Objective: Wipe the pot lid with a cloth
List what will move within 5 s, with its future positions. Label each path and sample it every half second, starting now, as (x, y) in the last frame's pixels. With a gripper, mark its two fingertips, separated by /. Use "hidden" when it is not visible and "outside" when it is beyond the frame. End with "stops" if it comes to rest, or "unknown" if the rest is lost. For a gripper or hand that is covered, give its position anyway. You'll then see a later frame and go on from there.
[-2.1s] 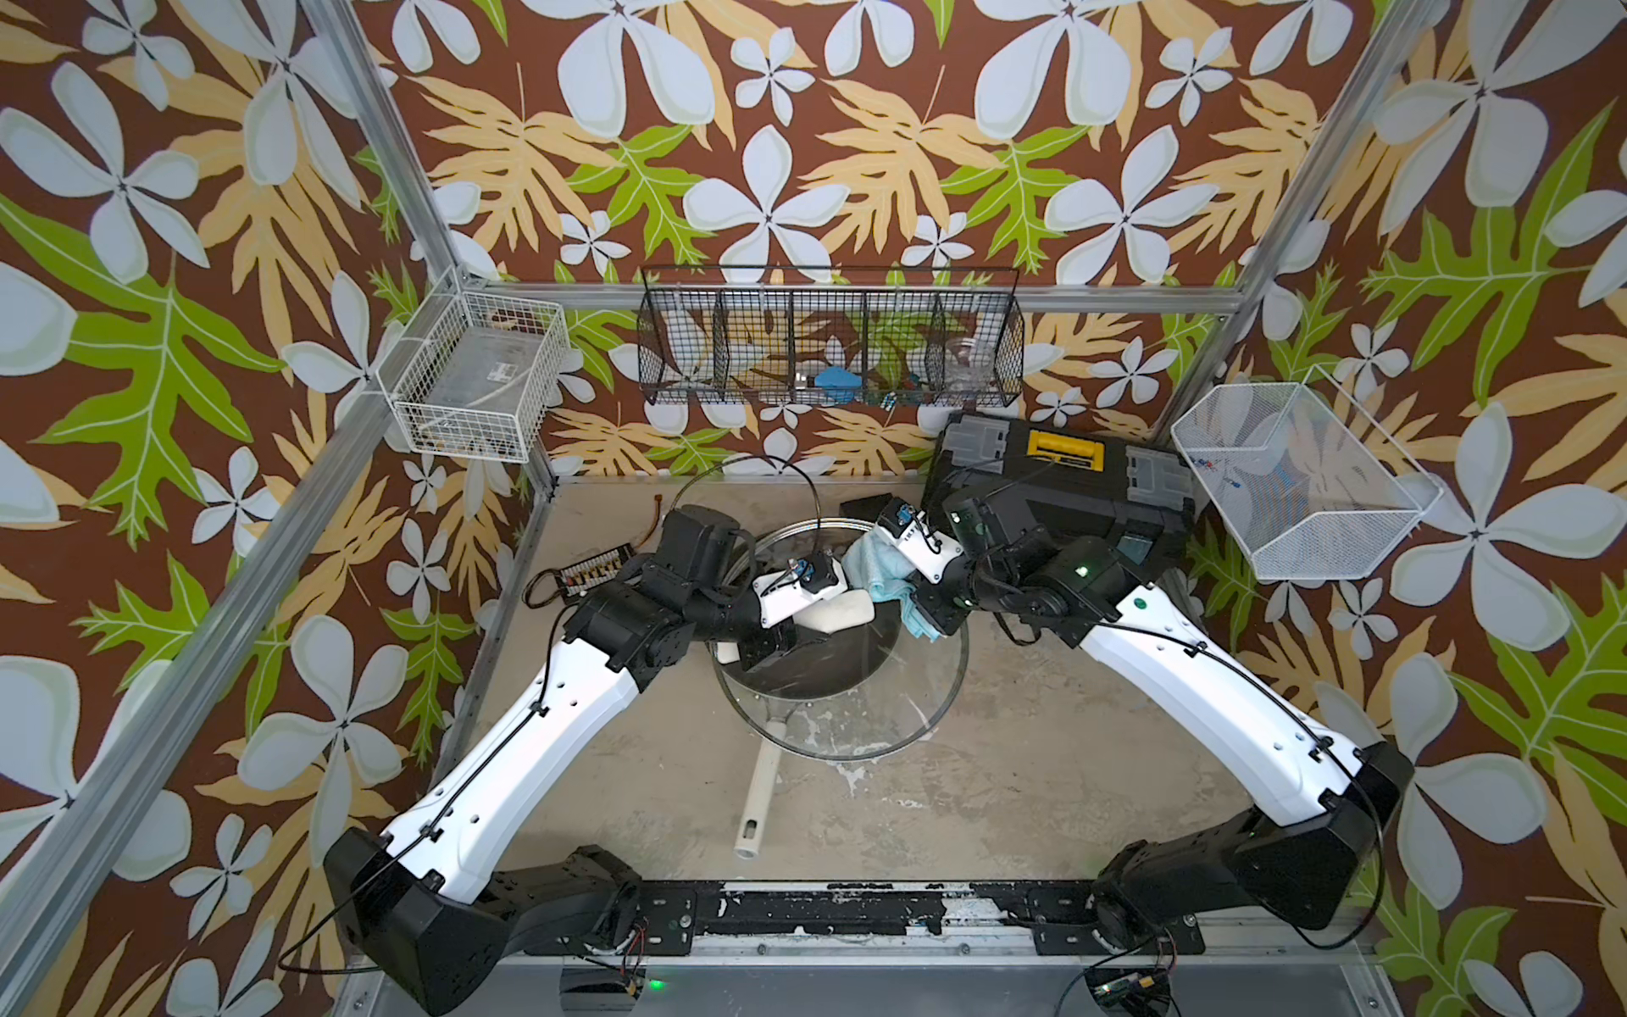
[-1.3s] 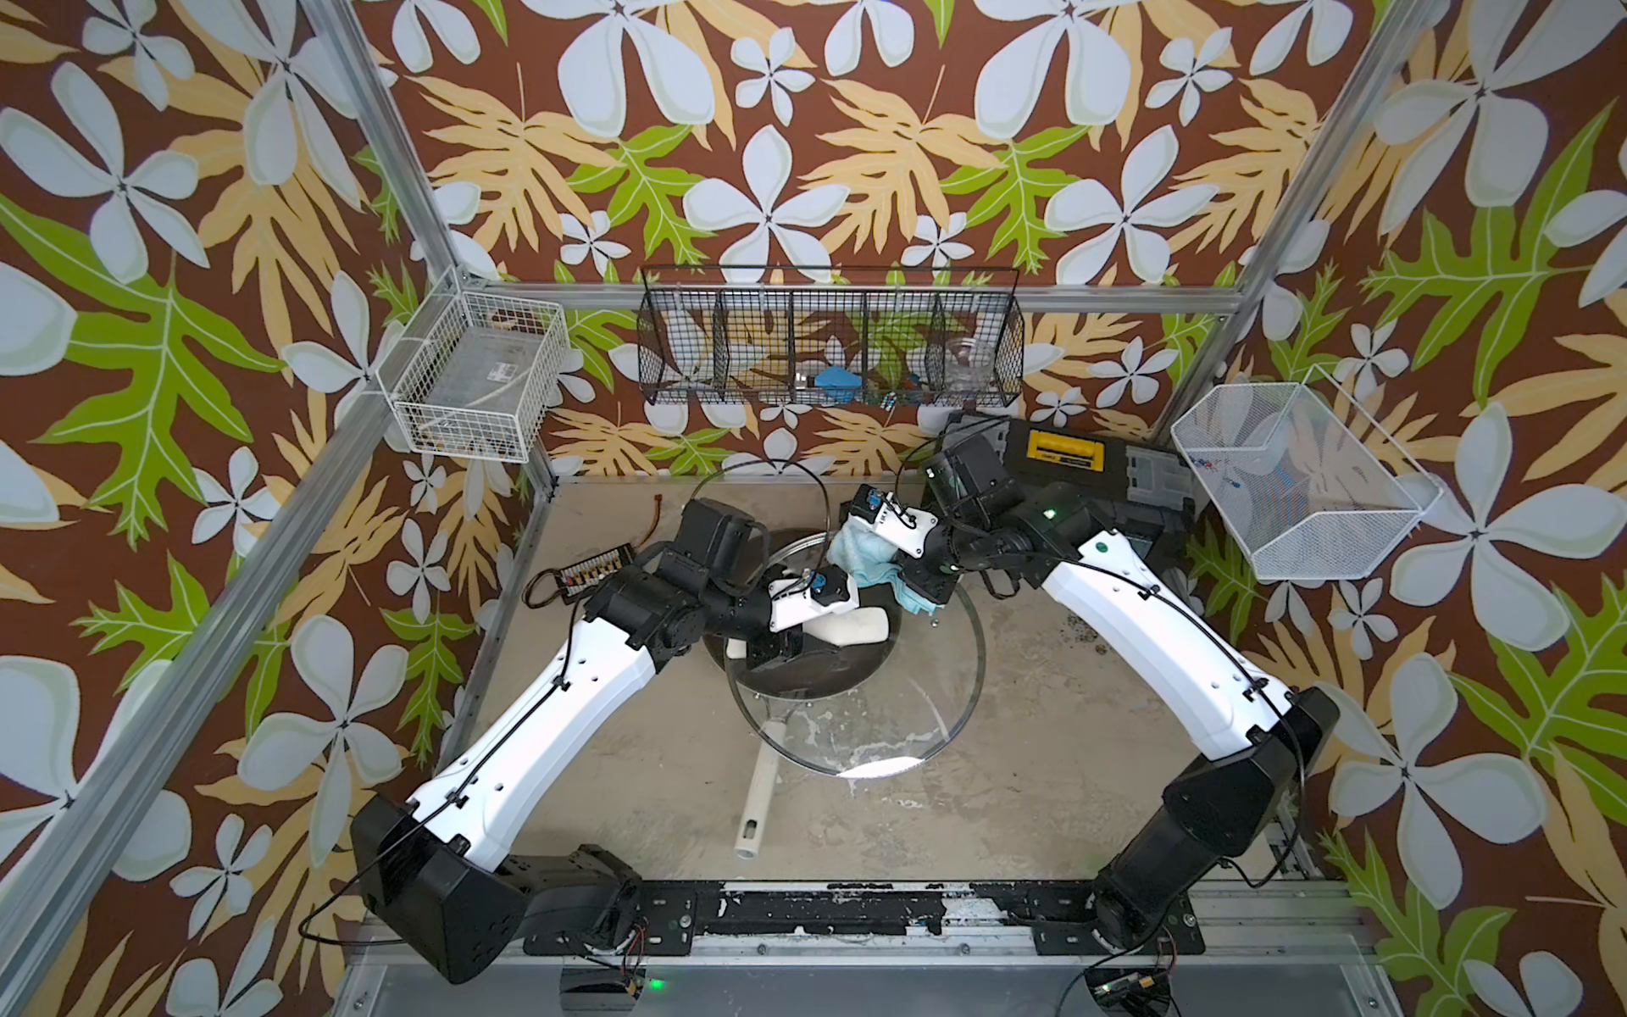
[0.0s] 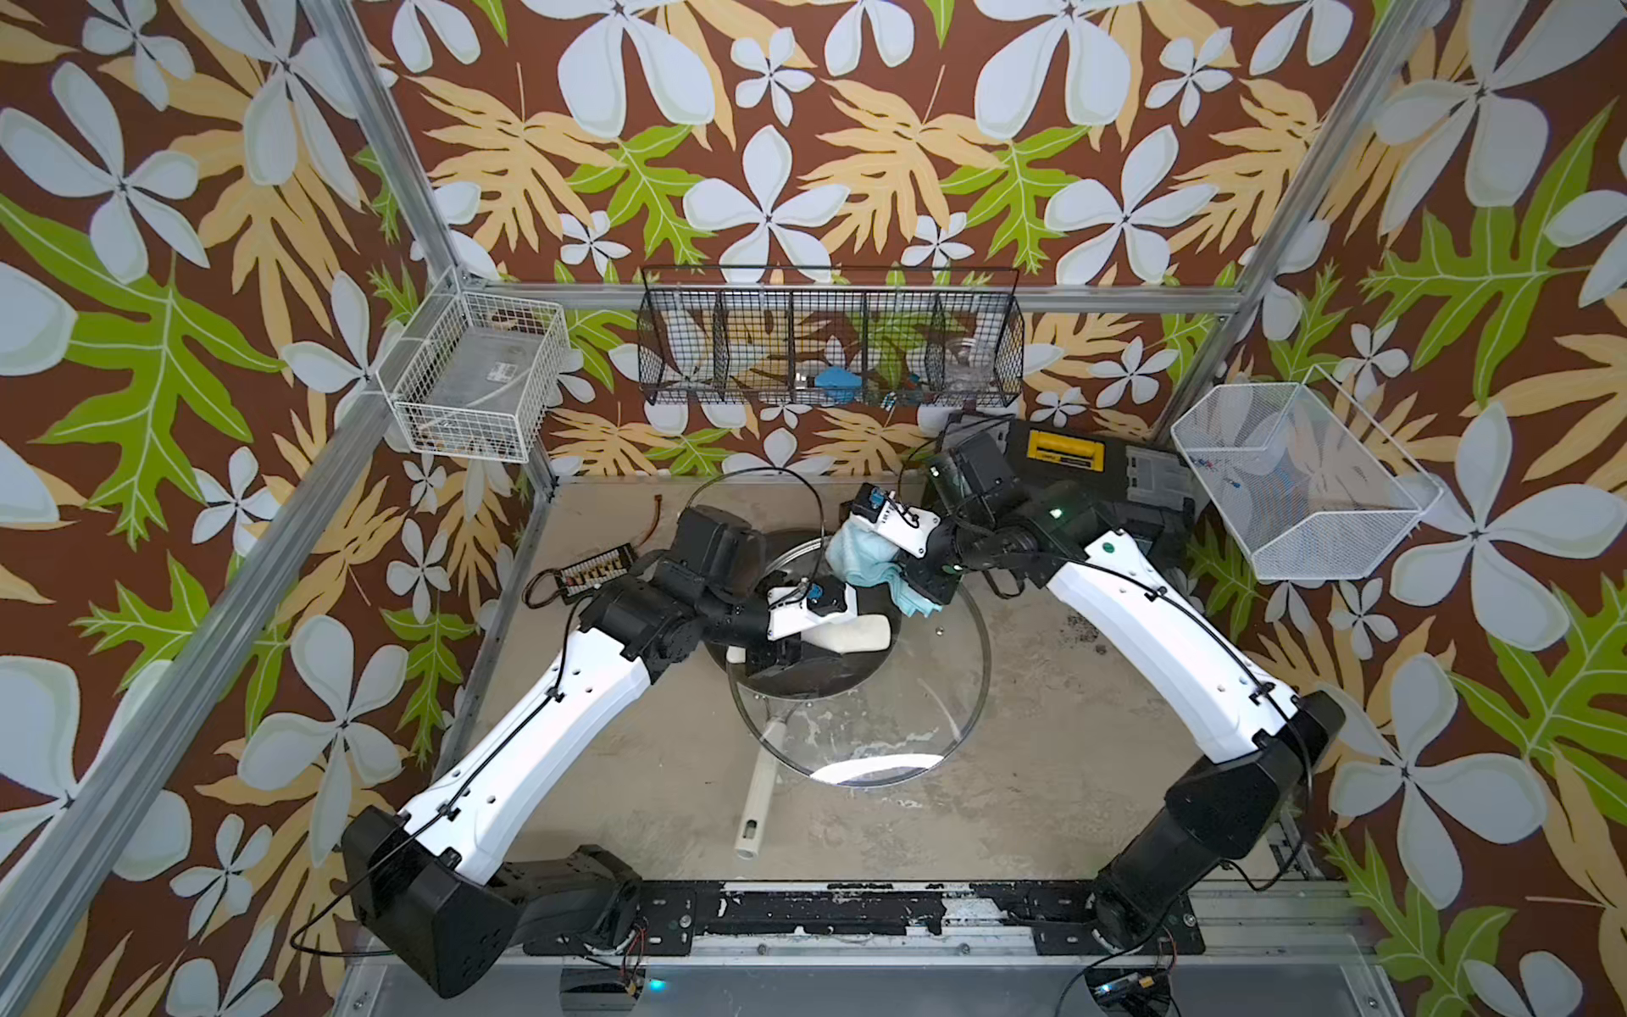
glass pot lid with cream handle: (859, 659) (857, 653) (859, 648) (864, 644) (862, 649) (855, 646) (838, 608) (817, 575) (813, 581) (809, 592) (803, 598)
light blue cloth: (880, 562) (897, 564) (831, 552) (795, 549) (827, 551) (898, 557) (917, 581) (933, 606) (969, 613) (986, 632) (991, 651)
robot's left gripper: (838, 620)/(840, 655) (836, 617)/(838, 653) (839, 611)/(841, 647) (843, 606)/(846, 642) (840, 612)/(842, 649) (832, 611)/(837, 647) (818, 574)/(832, 606) (799, 548)/(823, 567) (785, 562)/(812, 572) (781, 582)/(809, 590) (785, 584)/(812, 591)
robot's right gripper: (892, 567)/(894, 563) (907, 569)/(909, 564) (842, 566)/(844, 561) (805, 570)/(806, 565) (839, 563)/(841, 559) (920, 564)/(923, 560) (930, 592)/(932, 588) (949, 611)/(951, 608) (987, 617)/(991, 616) (995, 630)/(999, 629) (994, 656)/(997, 655)

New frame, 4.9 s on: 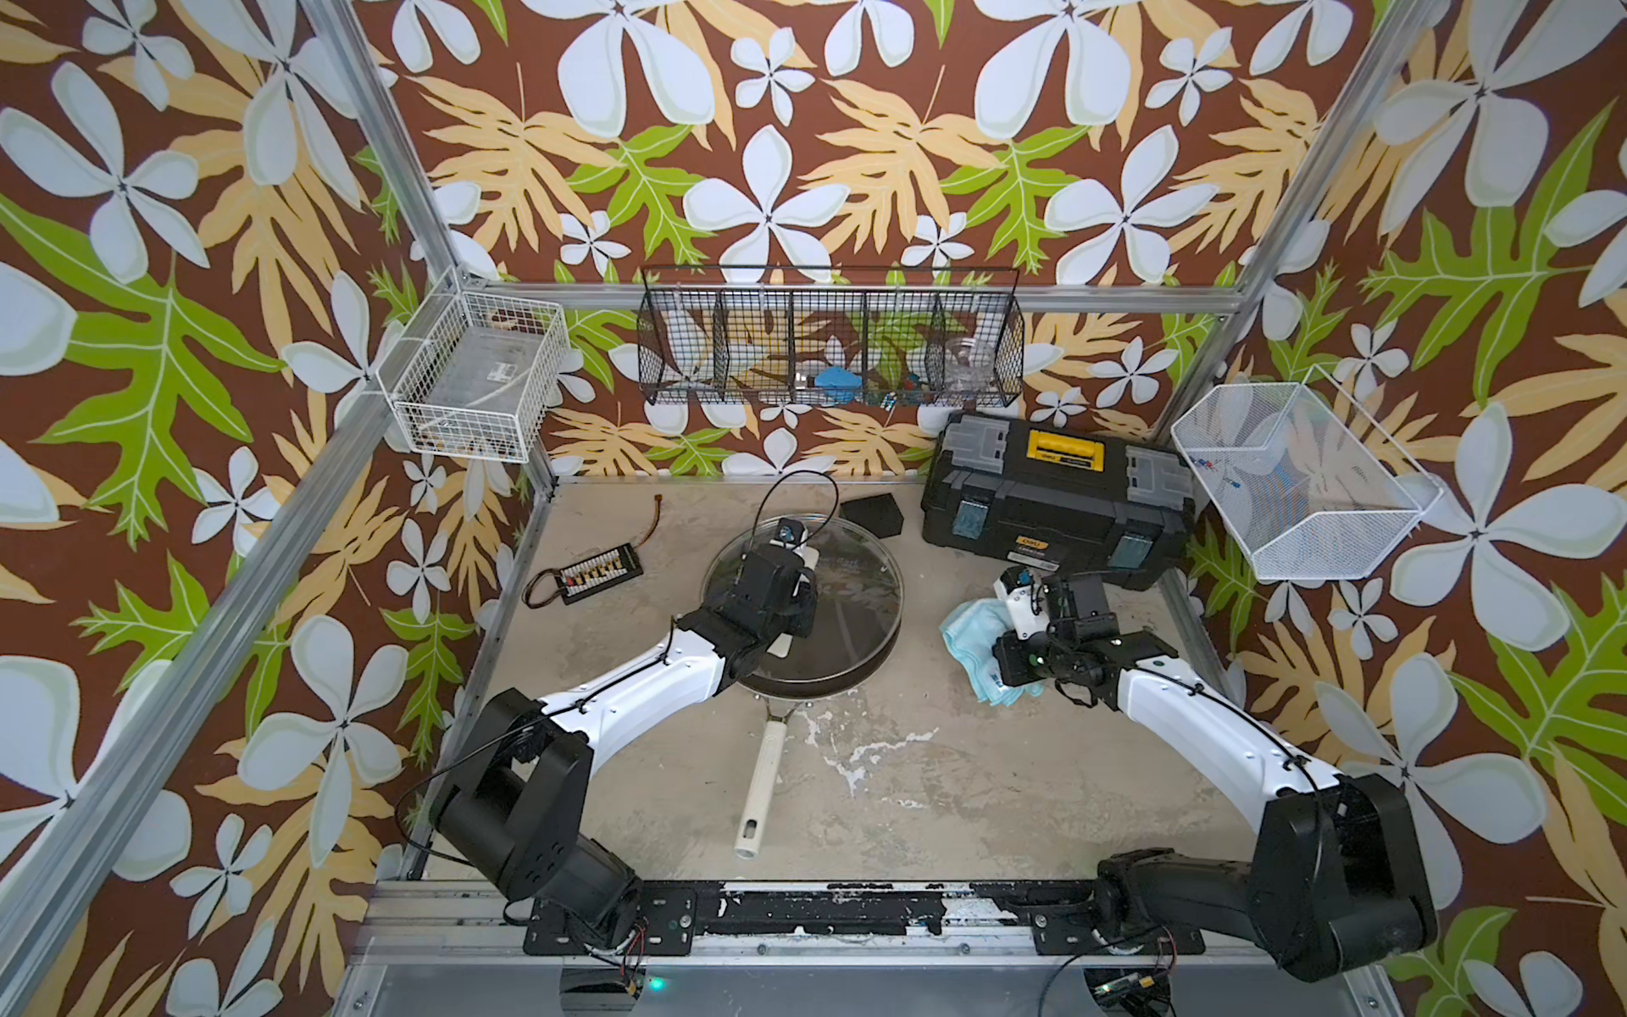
light blue cloth: (991, 648) (989, 662) (986, 672) (983, 675) stops
robot's right gripper: (995, 651)/(998, 650) (988, 666)/(997, 664) (984, 674)/(996, 672) (984, 677)/(997, 675) (961, 685)/(1014, 675) (966, 670)/(1021, 660) stops

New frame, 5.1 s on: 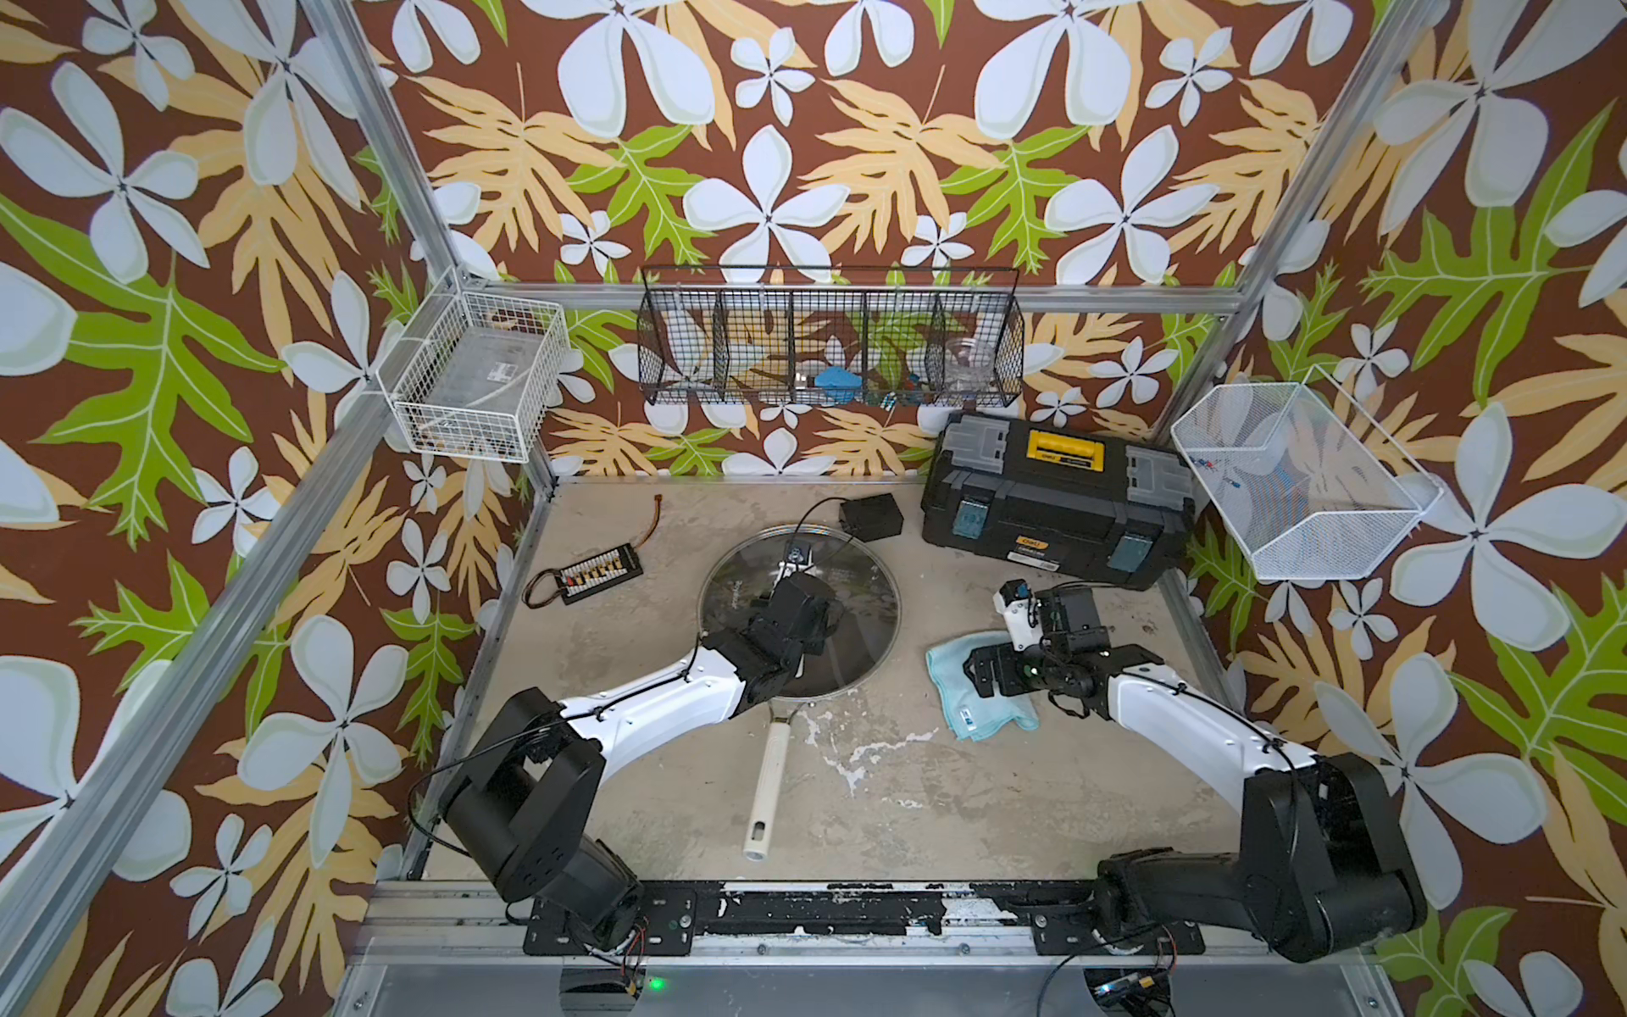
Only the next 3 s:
robot's left gripper: (783, 600)/(811, 605) (771, 587)/(836, 594) (710, 590)/(776, 594) (652, 598)/(715, 596) (629, 615)/(694, 612) (631, 623)/(696, 625) (620, 623)/(685, 621)
robot's right gripper: (966, 668)/(1021, 658) (966, 670)/(1020, 660) (968, 666)/(1023, 655) (992, 633)/(1053, 624) (1014, 633)/(1080, 628) (1021, 621)/(1087, 619) (1027, 629)/(1093, 627)

